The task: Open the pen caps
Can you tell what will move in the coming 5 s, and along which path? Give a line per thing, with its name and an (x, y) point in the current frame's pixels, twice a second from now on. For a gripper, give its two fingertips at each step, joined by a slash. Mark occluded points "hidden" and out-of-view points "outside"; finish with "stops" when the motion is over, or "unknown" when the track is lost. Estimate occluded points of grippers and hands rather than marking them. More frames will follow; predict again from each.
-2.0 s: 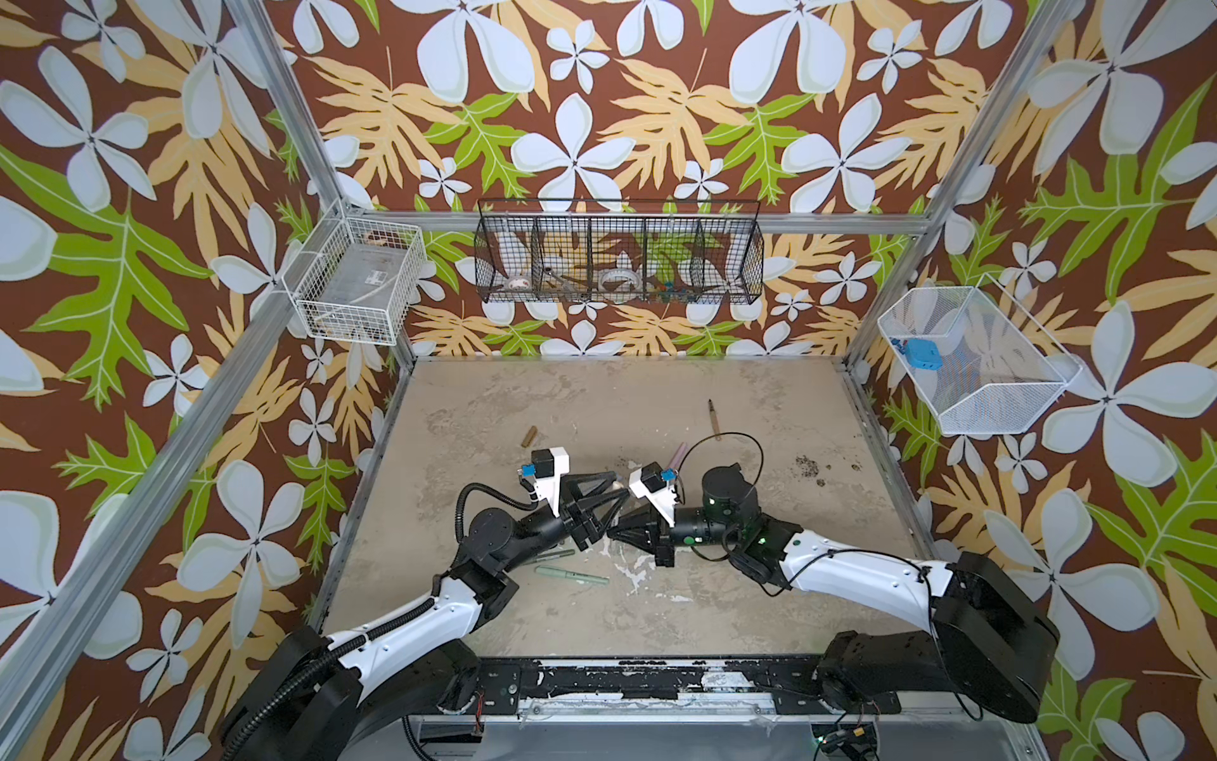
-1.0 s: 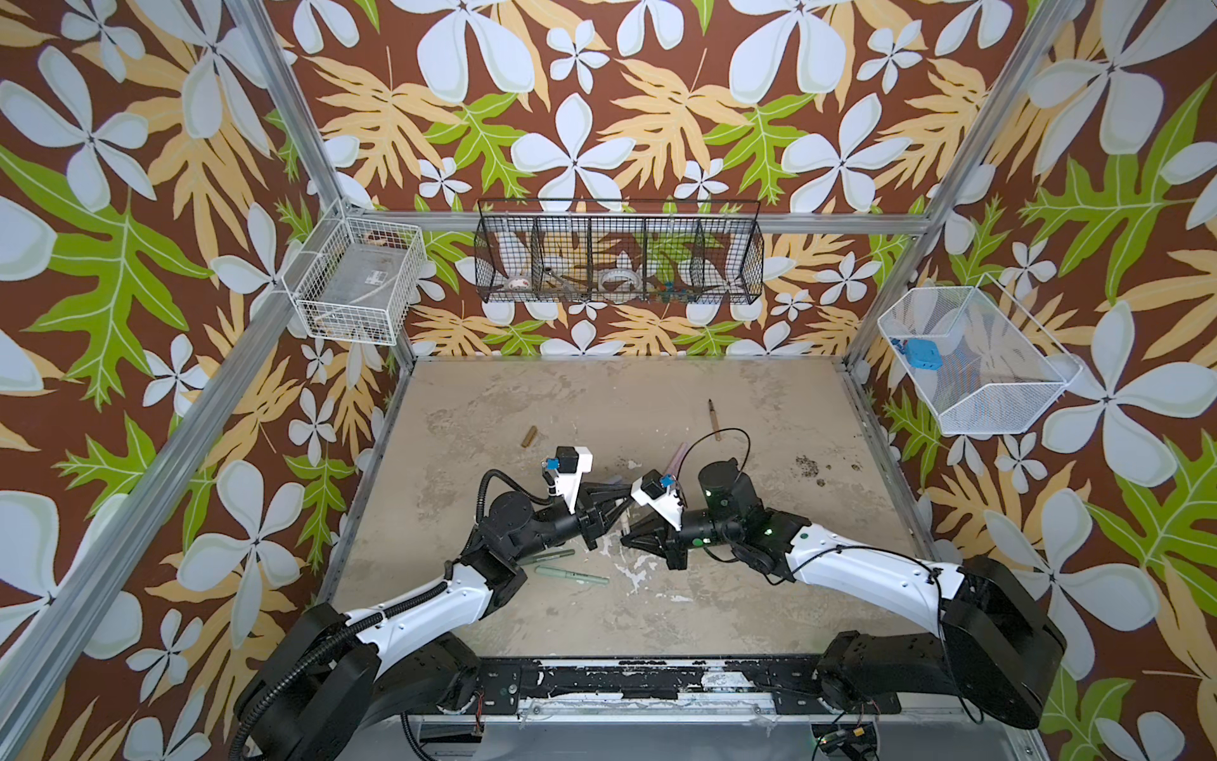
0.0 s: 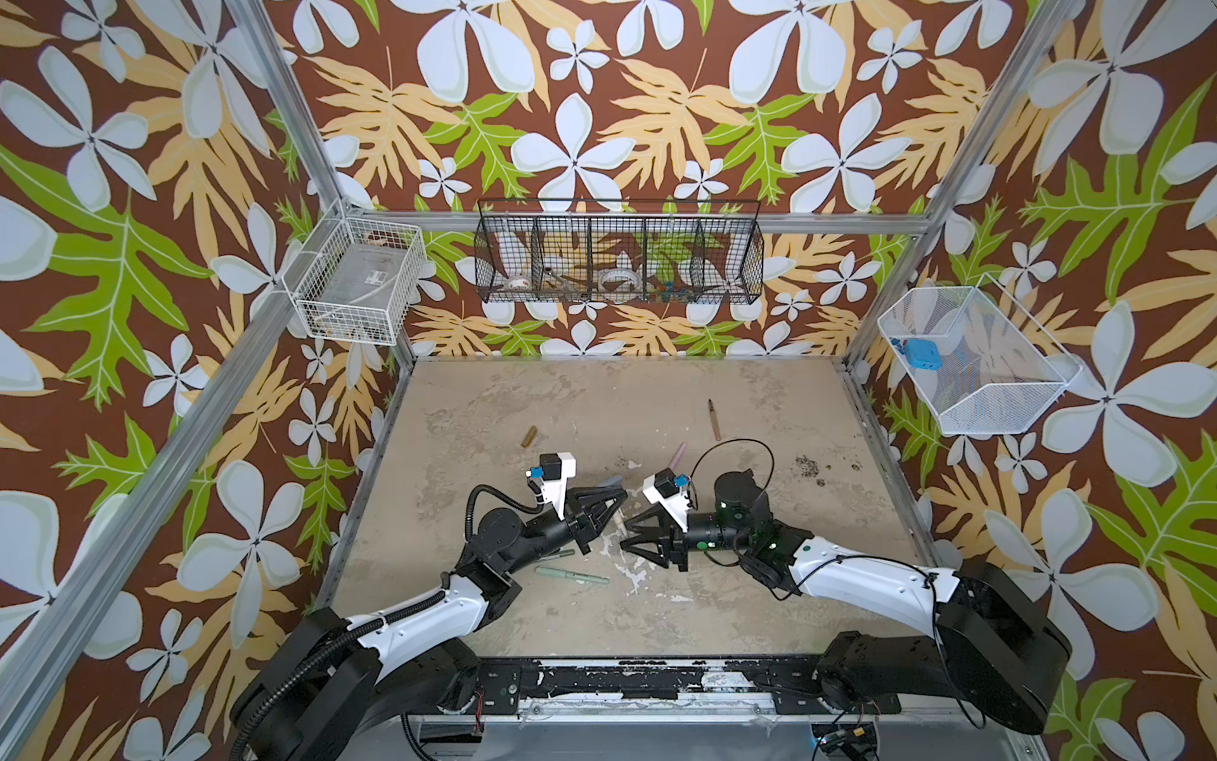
beige pen: (612, 529) (612, 529) (613, 529) (616, 529) (620, 527) (616, 523) (621, 523) (618, 523) (620, 523) (628, 523) (651, 508)
beige pen cap: (620, 506) (622, 506) (622, 506) (624, 506) (627, 504) (620, 500) (620, 500) (617, 499) (614, 497) (606, 485) (601, 478)
robot's left gripper: (623, 490)/(625, 493) (626, 490)/(628, 493) (626, 490)/(628, 493) (631, 489)/(636, 497) (633, 490)/(635, 493) (623, 483)/(626, 485) (622, 486)/(624, 488) (619, 488)/(621, 490) (615, 485)/(617, 486) (606, 475)/(609, 476) (593, 469)/(596, 470)
robot's right gripper: (621, 544)/(624, 527) (617, 540)/(617, 535) (614, 539)/(614, 538) (616, 538)/(617, 536) (619, 535)/(619, 533) (621, 523)/(622, 521) (622, 526)/(624, 524) (618, 531)/(620, 528) (618, 523)/(620, 521) (636, 530)/(637, 527) (649, 519)/(650, 516)

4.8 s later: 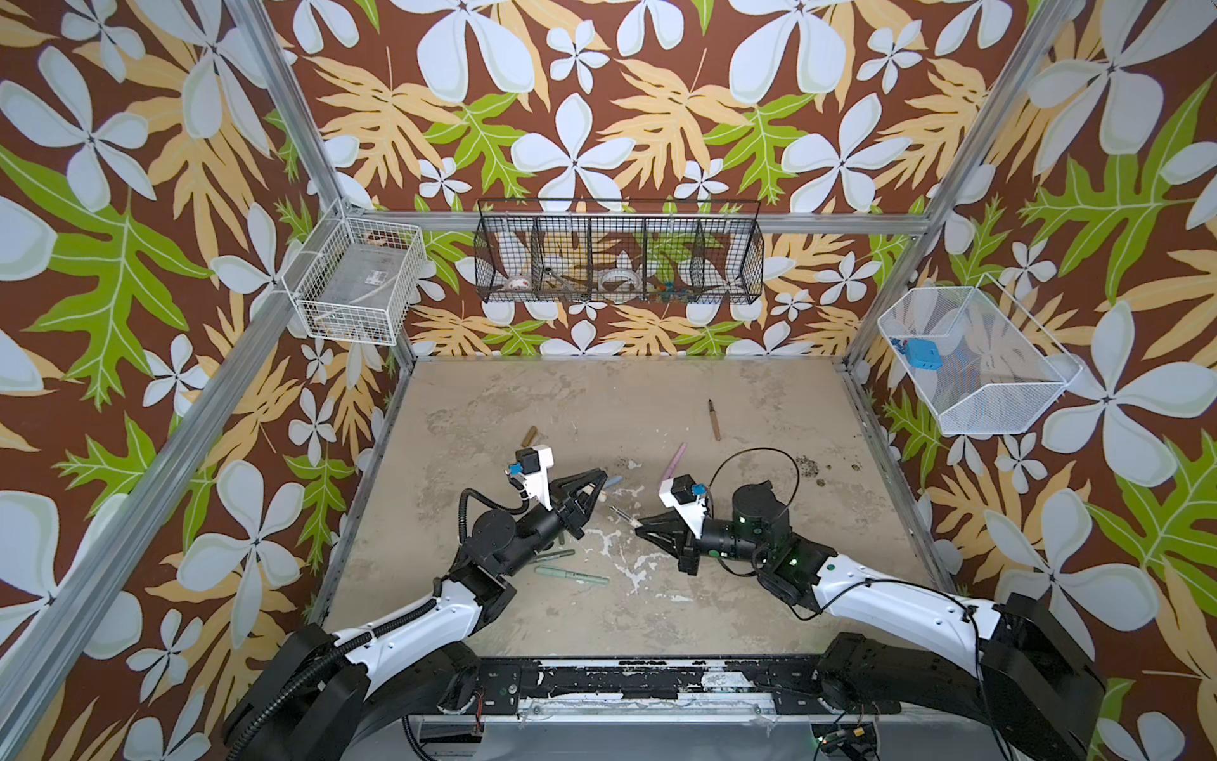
beige pen: (633, 523) (677, 486) (719, 447) (744, 417) (744, 413) (735, 418) (728, 421) (726, 422) hidden hidden hidden
robot's left gripper: (602, 472)/(604, 474) (584, 461)/(588, 462) (586, 446)/(591, 445) (592, 417)/(595, 416) (580, 399)/(584, 398) (567, 416)/(571, 415) (559, 423)/(564, 422) (552, 408)/(570, 405) (575, 426)/(597, 427) (583, 477)/(605, 485) (589, 486)/(611, 495)
robot's right gripper: (637, 529)/(638, 527) (681, 488)/(683, 487) (725, 454)/(727, 454) (745, 414)/(748, 414) (745, 407)/(747, 407) (735, 420)/(737, 420) (728, 425)/(735, 426) (722, 403)/(738, 404) (700, 418)/(717, 416) (693, 482)/(709, 478) (694, 492)/(710, 486)

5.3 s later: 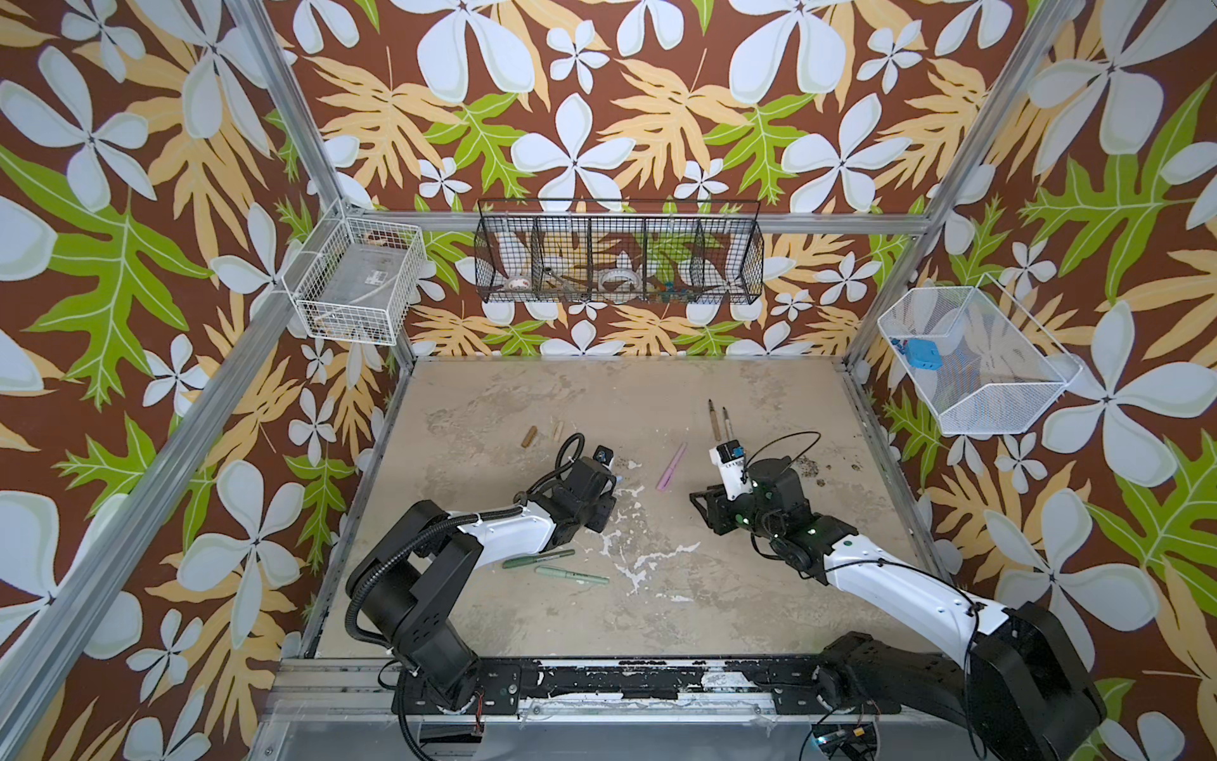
light blue pen: (591, 491) (591, 491) (591, 491) (591, 491) (597, 484) (612, 468) (620, 464) (622, 470) (629, 476) (636, 479) (643, 483)
light blue pen cap: (608, 483) (608, 483) (608, 483) (608, 483) (612, 473) (620, 447) (626, 443) (627, 447) (635, 453) (643, 458) (650, 462)
robot's left gripper: (586, 493)/(608, 503) (579, 488)/(599, 496) (585, 492)/(598, 497) (586, 496)/(594, 499) (592, 496)/(595, 497) (610, 470)/(613, 471) (618, 468)/(620, 470) (621, 474)/(623, 476) (629, 481)/(630, 483) (640, 488)/(641, 490) (642, 490)/(643, 492)
robot's right gripper: (691, 497)/(707, 491) (690, 496)/(705, 490) (692, 493)/(708, 487) (693, 495)/(709, 489) (692, 495)/(708, 490) (682, 480)/(695, 474) (673, 478)/(684, 468) (655, 498)/(662, 486) (633, 517)/(637, 503) (632, 515)/(633, 506) (629, 516)/(630, 511)

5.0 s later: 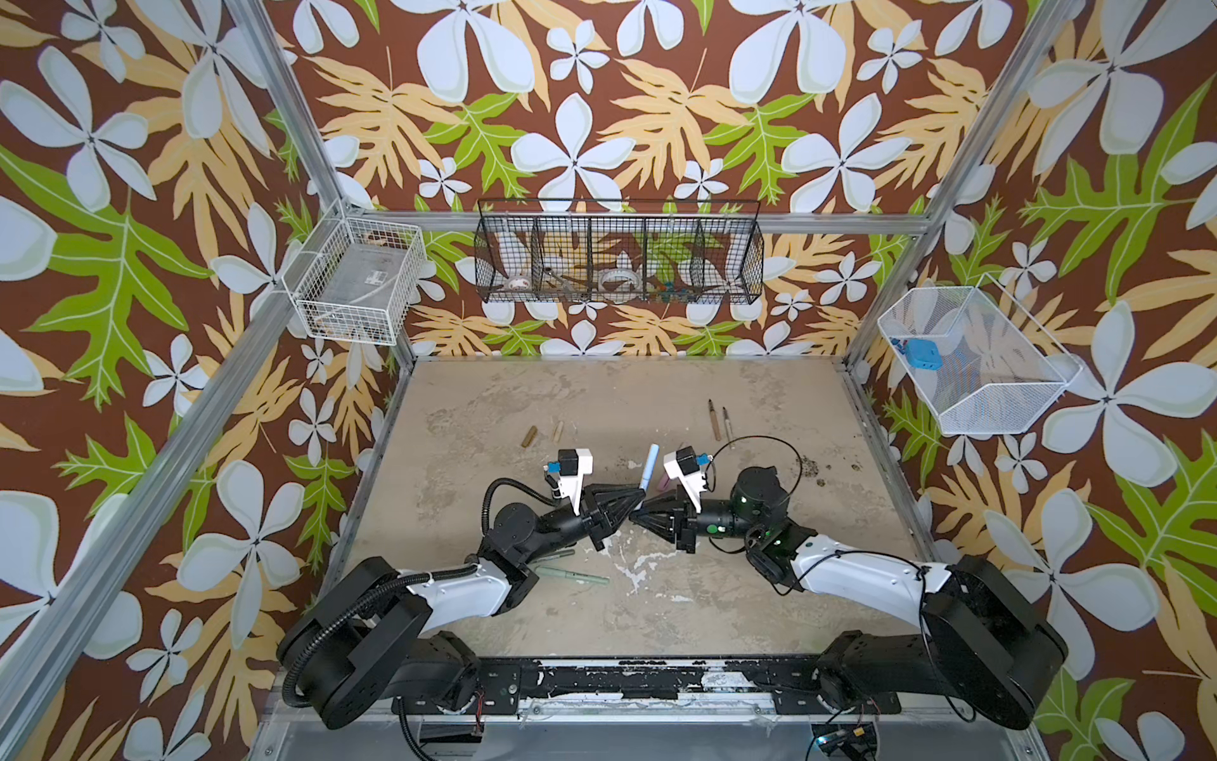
light blue pen: (643, 483) (641, 482) (633, 482) (623, 486) (614, 494) (620, 498) (629, 502) (629, 502) (619, 500) stops
light blue pen cap: (650, 462) (647, 459) (633, 462) (617, 468) (605, 473) (613, 478) (626, 486) (629, 487) (617, 485) (611, 483) (605, 483)
robot's left gripper: (642, 490)/(643, 492) (636, 482)/(644, 495) (608, 462)/(626, 475) (603, 462)/(621, 471) (608, 462)/(614, 465) (617, 469)/(621, 471) (633, 478)/(636, 481) (637, 482)/(640, 485) (622, 474)/(625, 476) stops

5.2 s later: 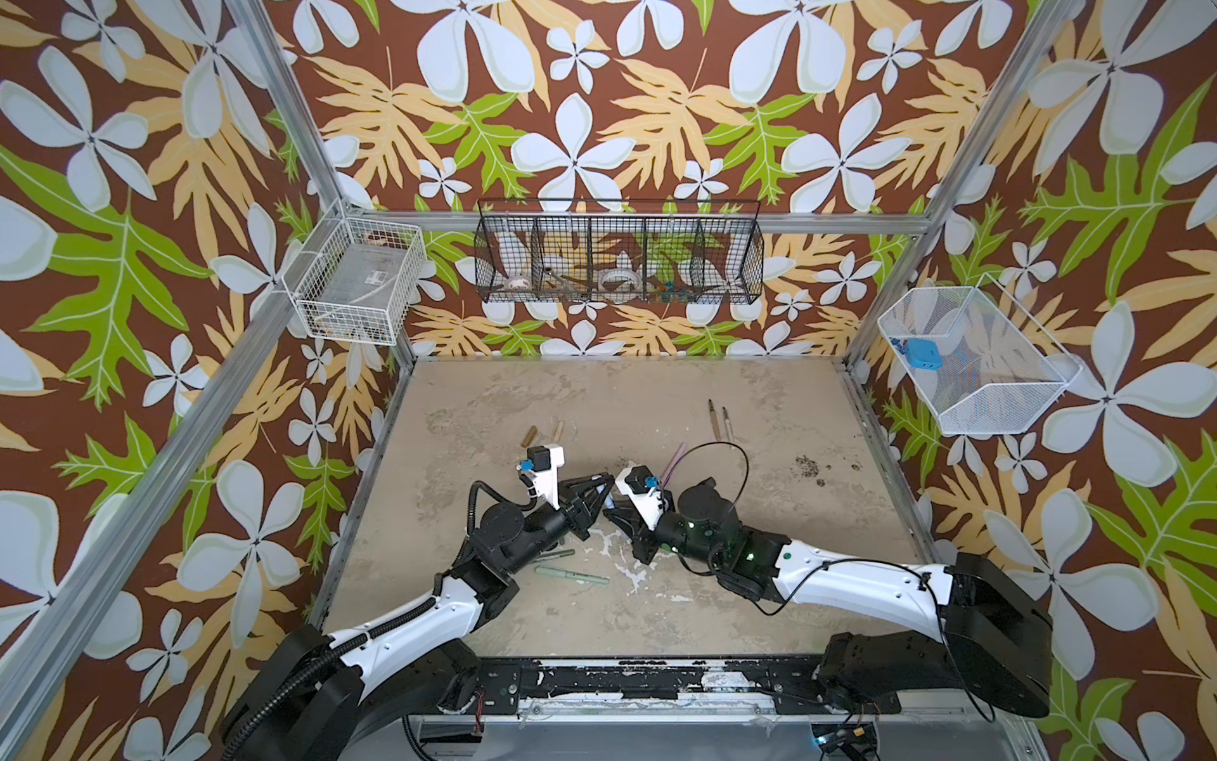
light blue pen: (608, 502) (608, 502) (622, 501) (635, 500) (686, 457) hidden (743, 434) stops
light blue pen cap: (603, 483) (605, 481) (594, 472) (584, 462) hidden hidden hidden hidden hidden hidden hidden
robot's left gripper: (608, 475)/(611, 477) (606, 474)/(609, 475) (594, 461)/(597, 463) (584, 452)/(588, 452) (569, 451)/(573, 450) (541, 440)/(545, 439) (537, 442)/(542, 442) (539, 440)/(543, 439) (537, 441)/(543, 440) (537, 440)/(554, 437) (534, 488)/(552, 484)
robot's right gripper: (605, 513)/(606, 511) (605, 513)/(606, 511) (612, 534)/(612, 533) (631, 508)/(632, 507) (689, 461)/(691, 460) (730, 422)/(732, 422) (750, 417)/(751, 417) (747, 424)/(749, 424) (743, 423)/(755, 425) (753, 393)/(773, 398) (716, 444)/(737, 445)

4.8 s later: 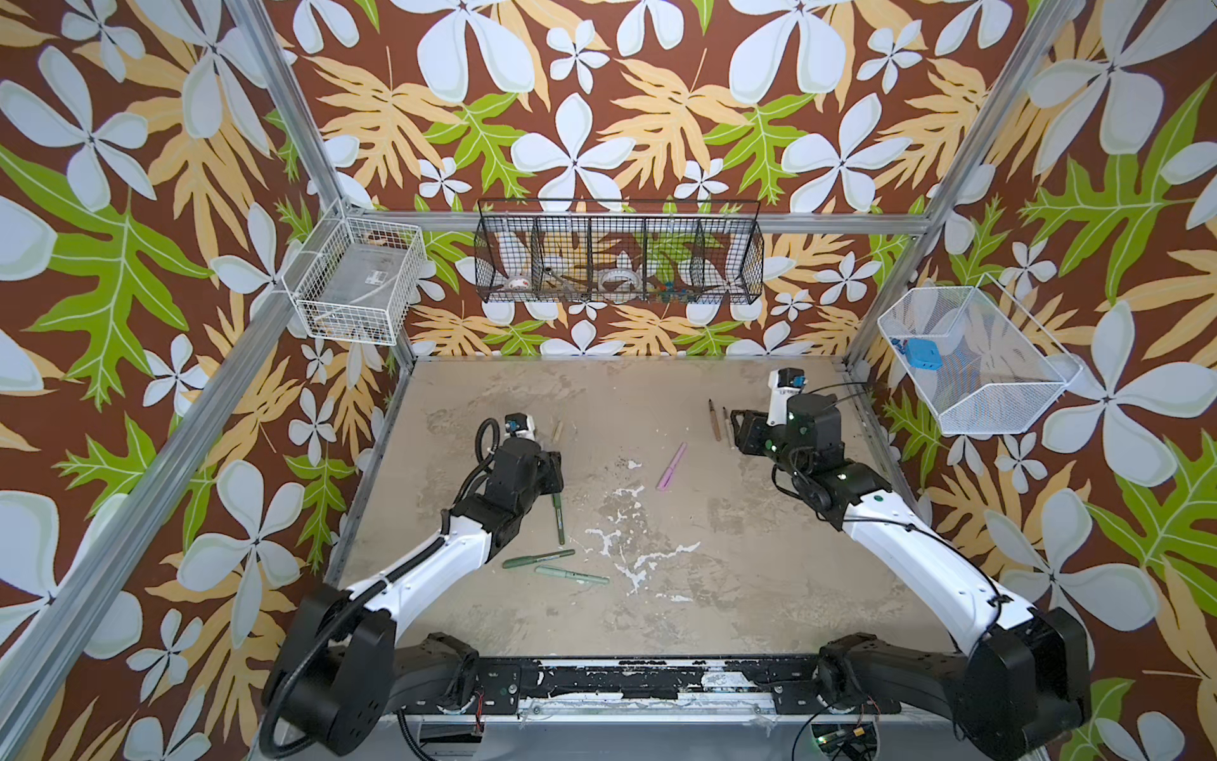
green pen: (557, 512) (557, 512) (557, 512) (557, 512) (557, 512) (576, 466) (595, 453) (611, 468) (627, 483) (636, 488) (638, 484)
robot's left gripper: (540, 459)/(559, 456) (547, 503)/(566, 499) (554, 509)/(571, 505) (554, 510)/(562, 508) (559, 506)/(563, 505) (581, 449)/(585, 448) (598, 437)/(601, 437) (610, 455)/(612, 457) (628, 476)/(630, 478) (639, 483)/(640, 486) (633, 479)/(640, 487)
robot's right gripper: (734, 413)/(755, 416) (696, 481)/(714, 479) (681, 485)/(697, 483) (675, 485)/(691, 482) (674, 485)/(689, 483) (677, 480)/(691, 476) (667, 486)/(674, 477) (652, 509)/(656, 495) (631, 517)/(635, 503) stops

